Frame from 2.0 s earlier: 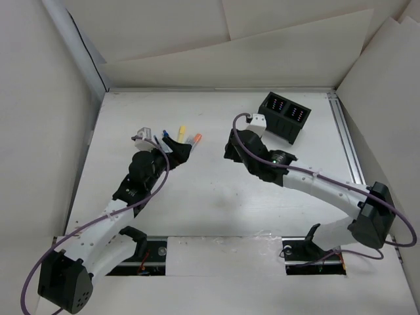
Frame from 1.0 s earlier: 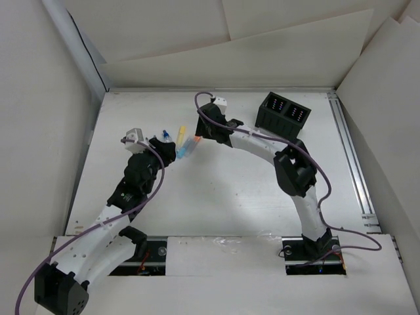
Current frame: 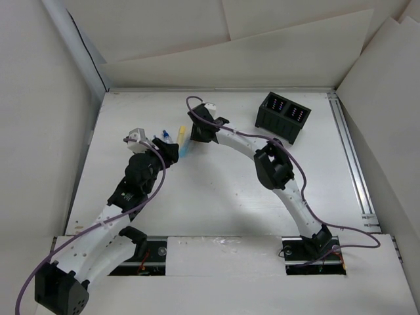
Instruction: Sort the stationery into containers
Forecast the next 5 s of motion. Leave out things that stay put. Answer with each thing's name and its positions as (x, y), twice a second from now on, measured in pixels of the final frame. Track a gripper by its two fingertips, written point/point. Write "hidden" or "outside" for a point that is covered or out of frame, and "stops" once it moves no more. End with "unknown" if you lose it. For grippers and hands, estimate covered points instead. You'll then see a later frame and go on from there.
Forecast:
orange highlighter: (192, 145) (203, 151) (208, 153) (213, 151) (213, 150) (205, 152) (201, 153) (201, 153) (200, 154) (202, 153) (226, 133)
robot's left gripper: (165, 148)/(176, 144) (169, 150)/(180, 146) (181, 156)/(196, 152) (187, 161)/(201, 158) (193, 162)/(207, 161) (198, 161)/(208, 160) (202, 161)/(205, 161) (201, 162)/(204, 161) (201, 162)/(204, 161) (196, 160)/(207, 160) (185, 155)/(197, 154)
robot's right gripper: (195, 138)/(200, 139) (205, 145)/(209, 146) (209, 143)/(212, 144) (214, 147)/(217, 147) (210, 140)/(213, 141) (200, 141)/(203, 142) (199, 141)/(201, 142) (193, 141)/(203, 145) (196, 144)/(200, 145) (197, 143)/(201, 144) (229, 119)/(232, 120)

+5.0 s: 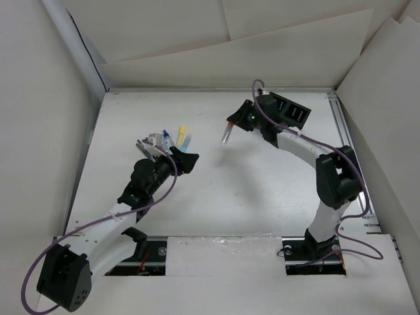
orange highlighter: (227, 133) (275, 89) (278, 103) hidden hidden hidden hidden hidden hidden hidden hidden
light blue highlighter: (185, 146) (185, 146) (185, 146) (185, 146) (185, 146) hidden hidden hidden hidden hidden (206, 146)
robot's left gripper: (185, 155)/(197, 154) (184, 161)/(196, 159) (179, 163)/(189, 160) (176, 159)/(186, 156) (175, 159)/(184, 156) (176, 157)/(186, 155) (176, 155)/(186, 153) (179, 154)/(186, 152) (186, 155)/(192, 154) (187, 153)/(192, 152) (201, 155)/(205, 155)
robot's right gripper: (229, 118)/(232, 120) (289, 69)/(292, 72) (289, 84)/(293, 86) (283, 93)/(290, 98) (272, 95)/(272, 95) (252, 113)/(258, 116) (247, 114)/(253, 116) (242, 114)/(251, 117) (238, 110)/(255, 116) (240, 119)/(251, 122) (231, 129)/(247, 133)

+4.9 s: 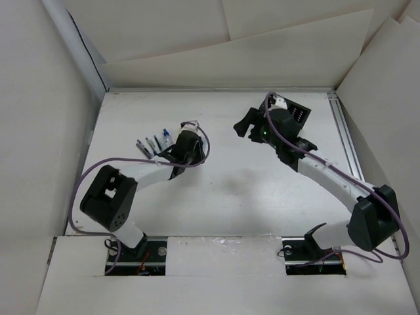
light blue highlighter: (203, 146) (216, 146) (219, 151) (234, 136) (274, 98) (279, 101) (276, 104) hidden (276, 105) stops
robot's left gripper: (199, 155)/(203, 155) (211, 156)/(215, 157) (214, 160)/(217, 161) (210, 159)/(221, 161) (207, 158)/(219, 160) (204, 159)/(216, 160) (186, 153)/(199, 151) (184, 143)/(194, 140) (178, 141)/(188, 138) (178, 136)/(187, 134) (179, 137)/(187, 136)
robot's right gripper: (235, 126)/(250, 130) (221, 140)/(234, 143) (218, 141)/(223, 142) (224, 133)/(225, 134) (286, 82)/(287, 84) (291, 88)/(293, 90) (279, 87)/(292, 95) (269, 109)/(269, 109) (265, 125)/(269, 127) (263, 125)/(267, 128) (261, 126)/(266, 128)

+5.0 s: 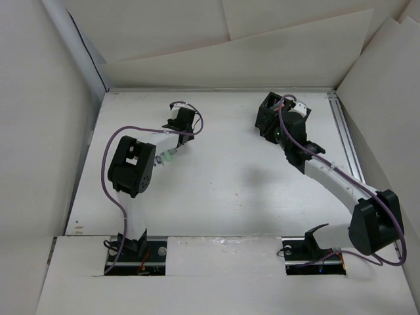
yellow highlighter: hidden hidden hidden (211, 143) (219, 148) (221, 148) (225, 143) (263, 105) (281, 90) (274, 104) (270, 106)
robot's left gripper: (179, 137)/(187, 136) (180, 140)/(187, 139) (188, 143)/(192, 142) (206, 149)/(211, 149) (216, 152)/(220, 153) (218, 152)/(222, 152) (216, 150)/(225, 151) (207, 142)/(217, 143) (186, 143)/(197, 141) (173, 145)/(184, 141) (168, 146)/(178, 142)
robot's right gripper: (261, 126)/(266, 128) (260, 125)/(265, 127) (252, 125)/(266, 131) (240, 137)/(243, 138) (219, 138)/(231, 142) (219, 139)/(224, 141) (224, 135)/(226, 136) (265, 97)/(267, 99) (292, 77)/(295, 79) (281, 89)/(286, 92) (275, 92)/(287, 100)

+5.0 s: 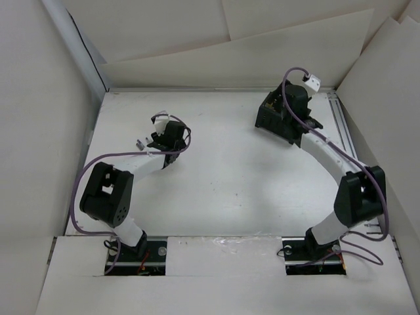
clear bottle with blue cap: hidden hidden hidden hidden (191, 130) (207, 133) (218, 138) (220, 140) (234, 132) (272, 109) (276, 101)
robot's left gripper: (167, 146)/(178, 142) (169, 143)/(179, 139) (167, 144)/(176, 140) (170, 148)/(176, 145) (182, 147)/(188, 145) (205, 142)/(211, 142) (214, 146)/(219, 147) (215, 147)/(220, 148) (211, 144)/(221, 147) (209, 142)/(220, 144) (207, 143)/(218, 145)
robot's right gripper: (273, 93)/(286, 101) (264, 113)/(277, 120) (266, 114)/(278, 121) (265, 115)/(277, 122) (251, 116)/(267, 124) (226, 129)/(239, 133) (215, 132)/(225, 136) (215, 133)/(218, 135) (230, 123)/(233, 125) (280, 96)/(284, 100) (289, 80)/(294, 84)

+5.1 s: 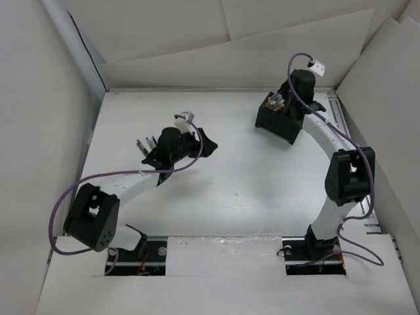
robot's left gripper: (205, 144)/(216, 145) (193, 145)/(205, 144) (184, 143)/(195, 140) (172, 148)/(178, 146) (166, 150)/(172, 147) (166, 153)/(172, 150) (164, 156)/(170, 153) (164, 157)/(170, 153) (168, 157)/(172, 154) (185, 153)/(189, 151) (220, 151)/(224, 152)
robot's right gripper: (285, 85)/(291, 88) (287, 93)/(293, 96) (274, 94)/(289, 101) (268, 102)/(268, 102) (257, 128)/(258, 128) (256, 129)/(261, 131) (254, 130)/(260, 132) (254, 130)/(260, 132) (253, 129)/(261, 132) (244, 130)/(259, 134) (230, 135)/(245, 139)

